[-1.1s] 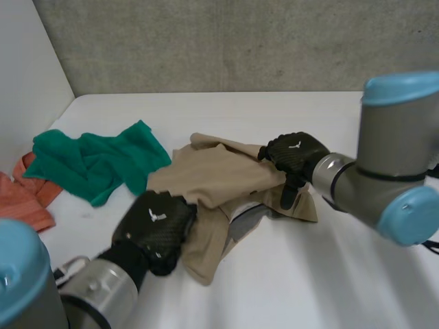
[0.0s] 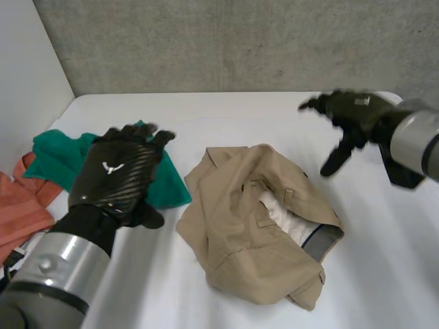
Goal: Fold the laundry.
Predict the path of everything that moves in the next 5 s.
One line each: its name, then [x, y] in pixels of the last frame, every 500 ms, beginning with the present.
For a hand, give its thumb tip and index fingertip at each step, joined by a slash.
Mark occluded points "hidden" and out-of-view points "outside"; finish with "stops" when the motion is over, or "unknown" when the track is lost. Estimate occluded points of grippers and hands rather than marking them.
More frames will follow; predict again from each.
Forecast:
khaki shorts: [257, 225] [257, 225] [259, 208] [213, 69] [219, 158] [219, 199] [219, 199] [216, 195] [218, 185] [240, 138] [250, 214]
left black-gloved robot hand: [160, 223]/[173, 135] [187, 267]/[203, 215] [193, 223]/[198, 194] outside [150, 21]/[148, 7] [130, 100]/[128, 39] [161, 287]/[177, 241] [166, 293]/[183, 245] [170, 245]/[182, 212] [121, 65]/[130, 58] [167, 132]/[172, 122]
right black-gloved robot hand: [324, 173]/[300, 108] [279, 269]/[246, 214] [292, 192]/[279, 173] outside outside [257, 135]/[243, 69] [318, 224]/[290, 188] [305, 227]/[276, 193] [299, 194]/[284, 181] [384, 51]/[377, 48] [343, 151]/[327, 92]

